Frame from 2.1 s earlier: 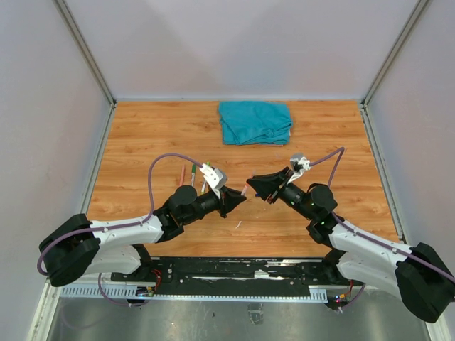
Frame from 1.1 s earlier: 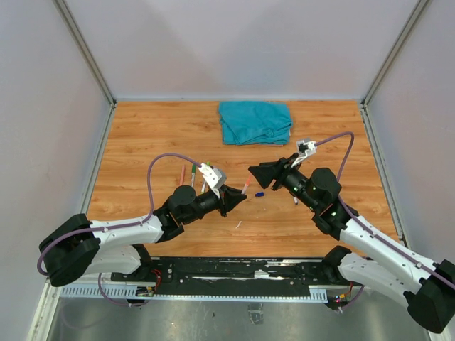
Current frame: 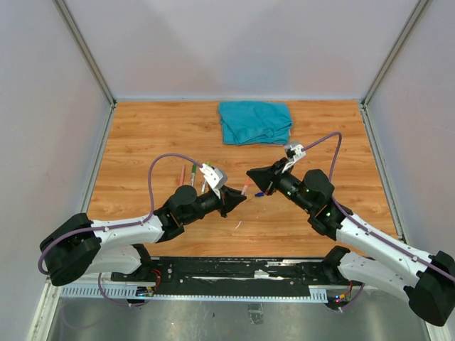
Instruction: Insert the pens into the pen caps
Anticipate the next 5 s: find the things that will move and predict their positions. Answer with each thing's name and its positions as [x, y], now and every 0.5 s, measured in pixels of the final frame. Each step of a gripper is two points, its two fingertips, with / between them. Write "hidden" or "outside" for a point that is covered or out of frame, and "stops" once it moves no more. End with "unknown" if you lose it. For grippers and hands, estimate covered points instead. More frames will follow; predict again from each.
orange pen: [244, 191] [241, 197] [237, 207] [237, 212] [239, 211] [245, 201] [250, 189] stops
clear pen cap: [249, 178] [247, 185] [243, 194] [242, 200] [244, 199] [250, 188] [254, 175] stops
robot's left gripper: [246, 195]/[246, 196] [243, 200]/[244, 201] [239, 208]/[239, 209] [239, 214]/[239, 215] [241, 214]/[241, 215] [250, 205]/[251, 206] [253, 192]/[254, 193] stops
robot's right gripper: [247, 172]/[249, 171] [245, 179]/[246, 178] [240, 189]/[242, 188] [241, 196]/[242, 196] [242, 196]/[243, 195] [252, 185]/[254, 185] [257, 179]/[270, 171] [254, 186]/[265, 179] [250, 180]/[258, 175] [247, 179]/[251, 177] [249, 177]/[250, 176]

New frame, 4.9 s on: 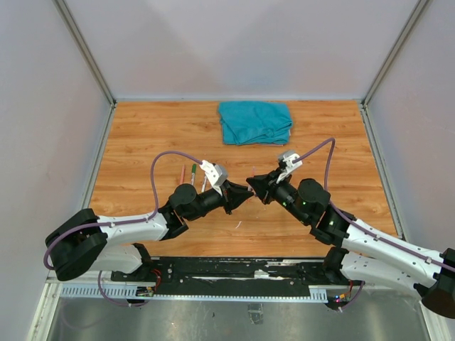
orange pen: [250, 189] [253, 188] [265, 183] [266, 192] [267, 196] [267, 199] [267, 198] [265, 196] [261, 192] [257, 187] [250, 181]
clear pen cap: [253, 173] [256, 172] [264, 168] hidden hidden [279, 156] stops
robot's left gripper: [253, 191]/[254, 192] [250, 186]/[254, 192] [242, 179]/[249, 185] [230, 172]/[239, 176] [229, 171]/[239, 176] [244, 179]/[253, 190] [258, 188]/[264, 200] [264, 191]/[268, 201] [270, 198]/[270, 200] [265, 190]/[266, 192] [248, 177]/[249, 178]
robot's right gripper: [249, 177]/[250, 176] [252, 177]/[253, 176] [263, 172]/[265, 171] [247, 185]/[248, 184] [248, 206]/[248, 205] [259, 204]/[258, 203] [258, 203]/[257, 202] [258, 205]/[257, 204] [257, 206]/[256, 206] [261, 208]/[253, 206] [250, 212]/[252, 198]

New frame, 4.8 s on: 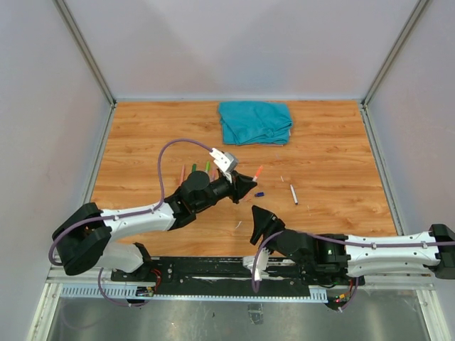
orange pen: [252, 183] [246, 179] [241, 175] [240, 174] [238, 174] stops
robot's left gripper: [255, 181]/[256, 182] [245, 176]/[246, 176] [242, 175]/[244, 175] [239, 173]/[241, 174] stops
robot's right gripper: [258, 213]/[252, 207] [250, 199]/[262, 182] [266, 183]/[283, 176] [267, 184]/[285, 180] [273, 162]/[288, 159] [270, 152]/[283, 148] [274, 154]/[282, 152] [275, 156]/[280, 155] [277, 157]/[279, 157] [276, 148]/[277, 148] [275, 178]/[277, 178]

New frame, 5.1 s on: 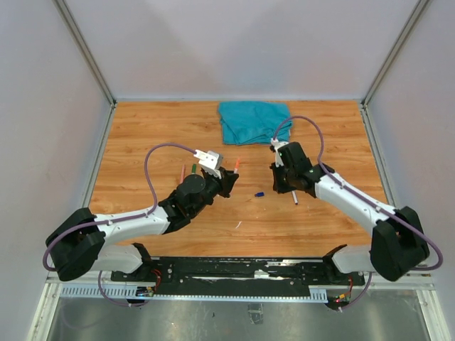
orange pen: [235, 173] [234, 175] [233, 175] [233, 175] [233, 175] [233, 175] [234, 179] [236, 182] [239, 185] stops
clear pen cap: hidden hidden hidden hidden hidden hidden hidden [262, 168] [256, 163] [250, 161] [249, 162]
robot's left gripper: [236, 173]/[238, 173] [235, 174]/[237, 174] [234, 175]/[236, 176] [234, 175]/[236, 176] [234, 175]/[236, 176] [235, 175]/[236, 176] [234, 177]/[235, 178] [239, 182]/[240, 183] [241, 184]/[242, 185] stops
robot's right gripper: [275, 188]/[276, 187] [281, 218]/[282, 218] [281, 225]/[283, 225] [279, 223]/[281, 222] [278, 223]/[282, 222] [279, 223]/[280, 222] [273, 201]/[274, 200] [267, 178]/[268, 177] [253, 163]/[254, 163] [248, 161]/[249, 160] [247, 162]/[248, 161]

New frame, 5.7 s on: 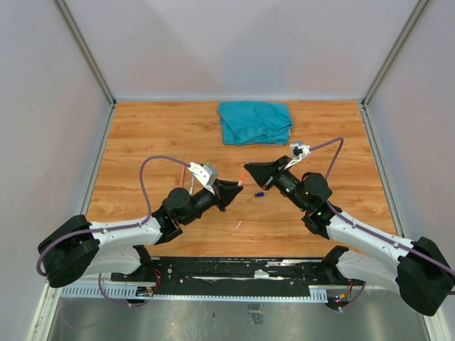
orange pen: [239, 186] [238, 187] [239, 188] [239, 188] [239, 188] [239, 188] [239, 189] [239, 192] [237, 199] [235, 206] [234, 209]
clear pen cap: [247, 165] [245, 168] [246, 173] [246, 174] [246, 173] [246, 173] [246, 174] [246, 178] [245, 186] [242, 193] [241, 196]
robot's left gripper: [241, 185]/[243, 186] [241, 185]/[243, 187] [242, 187]/[243, 188] [242, 187]/[243, 188] [242, 187]/[243, 188] [242, 187]/[243, 188] [242, 186]/[243, 187] [242, 190]/[243, 191] [241, 197]/[242, 198] [239, 202]/[240, 203] [238, 206]/[239, 207]
robot's right gripper: [245, 165]/[246, 164] [244, 167]/[245, 166] [245, 173]/[246, 172] [244, 177]/[248, 175] [251, 172]/[262, 167] [239, 164]/[248, 162] [241, 165]/[244, 164] [242, 171]/[244, 170] [241, 180]/[242, 179] [238, 186]/[240, 186] [234, 192]/[235, 191]

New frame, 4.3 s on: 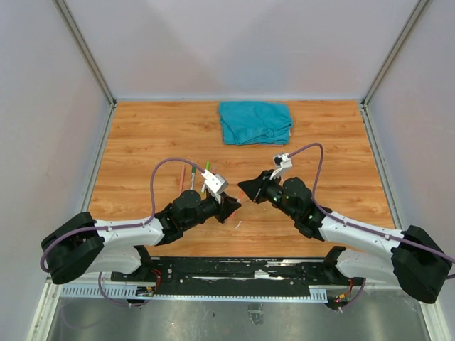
orange pen: [235, 205] [234, 208] [233, 211] [235, 209] [237, 206] [240, 189] [240, 179] [235, 177] [229, 180] [223, 183] [220, 184]
clear pen cap: [242, 192] [241, 195] [240, 198] [240, 197] [241, 193] [242, 173] [242, 164] [239, 163] hidden hidden hidden
robot's left gripper: [239, 201]/[241, 202] [239, 205]/[240, 206] [237, 207]/[239, 208] [235, 211]/[236, 212] [241, 202]/[242, 203] [243, 187]/[244, 188] [243, 176]/[244, 177] [238, 180]/[240, 181] [229, 176]/[231, 176] [222, 176]/[223, 177] [221, 178]/[223, 178]
robot's right gripper: [239, 185]/[240, 184] [236, 190]/[237, 189] [236, 192]/[237, 192] [234, 196]/[236, 196] [238, 190]/[242, 189] [253, 185]/[265, 180] [268, 194]/[286, 186] [281, 191]/[297, 188] [278, 195]/[298, 190] [277, 196]/[297, 192] [275, 198]/[295, 193]

